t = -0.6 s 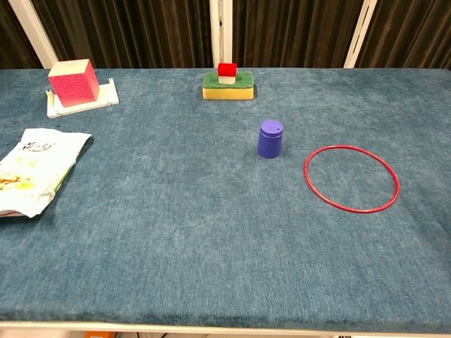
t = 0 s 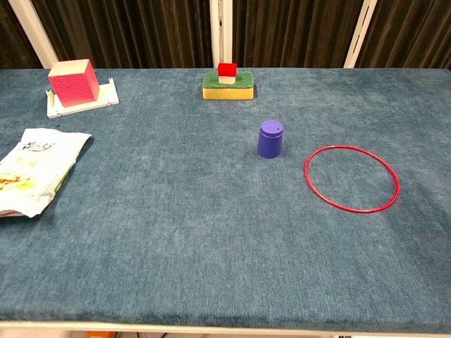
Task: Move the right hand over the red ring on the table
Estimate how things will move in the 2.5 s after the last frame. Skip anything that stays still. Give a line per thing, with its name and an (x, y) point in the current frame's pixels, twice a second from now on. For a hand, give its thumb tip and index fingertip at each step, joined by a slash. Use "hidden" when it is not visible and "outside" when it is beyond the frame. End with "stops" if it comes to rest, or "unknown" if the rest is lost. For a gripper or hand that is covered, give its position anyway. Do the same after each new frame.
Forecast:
red ring: (351, 179) (351, 179) (351, 179) (350, 178) (354, 169) (330, 119)
right robot hand: outside (414, 204)/(391, 188) (395, 210)/(385, 201) (390, 207)/(385, 202) (397, 192)/(393, 188) (376, 140)/(371, 136)

